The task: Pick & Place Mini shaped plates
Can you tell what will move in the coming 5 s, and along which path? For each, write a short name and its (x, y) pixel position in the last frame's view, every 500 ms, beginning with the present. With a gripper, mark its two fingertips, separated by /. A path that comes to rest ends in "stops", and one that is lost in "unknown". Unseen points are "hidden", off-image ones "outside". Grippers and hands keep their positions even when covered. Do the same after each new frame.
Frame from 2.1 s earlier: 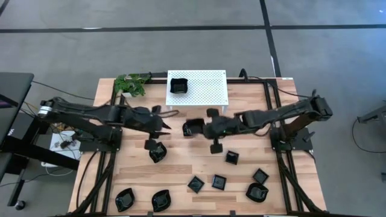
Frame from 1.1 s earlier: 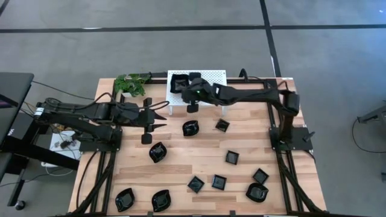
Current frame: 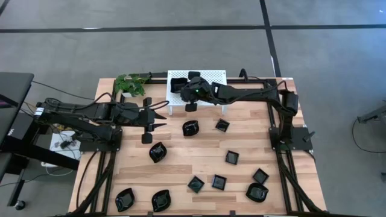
black leaf-shaped dish: (191, 128) (191, 128) (191, 128) (191, 128) (191, 129) (191, 128) (191, 124) (193, 113) (197, 97) (199, 90) (199, 90)
robot's right gripper: (181, 91)/(181, 88) (180, 98)/(180, 94) (200, 108)/(200, 105) (199, 132)/(199, 129) (195, 137)/(194, 134) (194, 133)/(193, 131) (194, 129)/(194, 129) (194, 128)/(194, 128) (202, 101)/(202, 101) (203, 96)/(203, 96) (203, 95)/(203, 95)

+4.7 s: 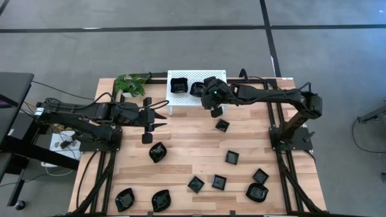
robot's left gripper: (167, 119)/(167, 123) (167, 119)/(167, 123) (167, 119)/(167, 123) (167, 119)/(167, 123) (167, 119)/(167, 123) (161, 139)/(161, 142) (146, 156)/(147, 158) (147, 149)/(149, 152) (152, 146)/(154, 148) (152, 149)/(153, 152) (151, 151)/(153, 153)
robot's right gripper: (202, 97)/(202, 97) (203, 96)/(203, 96) (203, 98)/(203, 97) (202, 98)/(202, 95) (198, 111)/(196, 105) (192, 140)/(190, 135) (175, 154)/(172, 150) (168, 152)/(165, 148) (168, 155)/(165, 153) stops

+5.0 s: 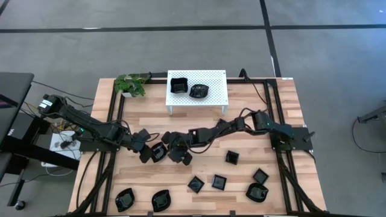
black leaf-shaped dish: (159, 152) (158, 152) (157, 152) (157, 152) (156, 152) (156, 153) (156, 153) (160, 155) (163, 157) (166, 157) (167, 157)
robot's left gripper: (151, 151)/(153, 153) (150, 149)/(151, 151) (152, 148)/(153, 150) (152, 149)/(153, 151) (154, 148)/(156, 149) (157, 148)/(158, 150) (146, 147)/(146, 148) (151, 150)/(151, 150) (155, 151)/(155, 151) stops
robot's right gripper: (168, 155)/(166, 152) (168, 155)/(165, 152) (168, 155)/(165, 152) (167, 155)/(164, 152) (166, 155)/(163, 152) (167, 155)/(164, 152) (167, 156)/(164, 152) (166, 156)/(163, 152) (170, 159)/(167, 155) (173, 161)/(170, 158) (175, 162)/(172, 159)

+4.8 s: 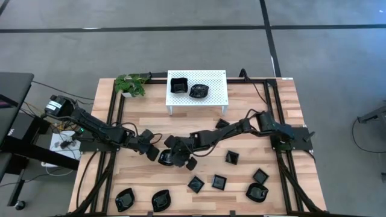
black leaf-shaped dish: (167, 157) (167, 157) (167, 157) (167, 158) (168, 155) (187, 125) (201, 98) (199, 90) stops
robot's left gripper: (157, 151)/(157, 151) (157, 150)/(157, 151) (161, 151)/(161, 151) (161, 151)/(161, 151) (161, 151)/(161, 151) (161, 151)/(162, 151) (162, 149)/(162, 149) (163, 146)/(163, 146) stops
robot's right gripper: (173, 161)/(170, 158) (177, 167)/(173, 164) (176, 164)/(173, 160) (175, 163)/(173, 161) (174, 159)/(173, 159) (189, 141)/(189, 141) (210, 100)/(210, 100) (205, 95)/(205, 95) stops

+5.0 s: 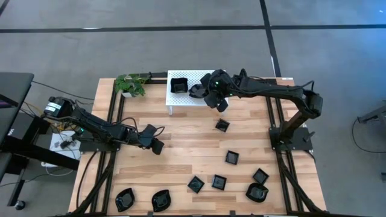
robot's left gripper: (163, 145)/(164, 145) (163, 145)/(164, 145) (163, 145)/(163, 145) (164, 145)/(164, 145) (164, 145)/(164, 145) (164, 145)/(164, 145) (165, 145)/(165, 145) (172, 145)/(172, 145) (177, 140)/(177, 145) (175, 157)/(176, 161) (158, 188)/(159, 192)
robot's right gripper: (203, 96)/(202, 95) (203, 98)/(201, 95) (206, 102)/(205, 99) (203, 101)/(203, 101) (207, 88)/(207, 88) (205, 83)/(205, 83) (203, 93)/(203, 93) (215, 118)/(215, 118) (213, 121)/(213, 121) (210, 127)/(210, 127) (208, 134)/(208, 134)

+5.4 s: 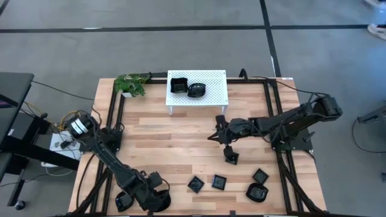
black leaf-shaped dish: (161, 201) (170, 188) (180, 175) (186, 148) (191, 116) (195, 91) stops
robot's left gripper: (154, 192)/(156, 195) (157, 194)/(158, 197) (172, 176)/(172, 177) (179, 119)/(179, 119) (183, 94)/(183, 95) (192, 83)/(192, 83) (191, 83)/(191, 83) (192, 79)/(192, 81) (195, 80)/(196, 83) (181, 114)/(181, 116) (147, 161)/(147, 164)
robot's right gripper: (207, 139)/(207, 139) (207, 142)/(207, 142) (207, 142)/(207, 142) (206, 143)/(206, 143) (200, 144)/(200, 144) (199, 123)/(199, 123) (203, 104)/(203, 104) (204, 100)/(204, 100) (203, 99)/(203, 99) (201, 105)/(201, 105) (198, 112)/(198, 108)

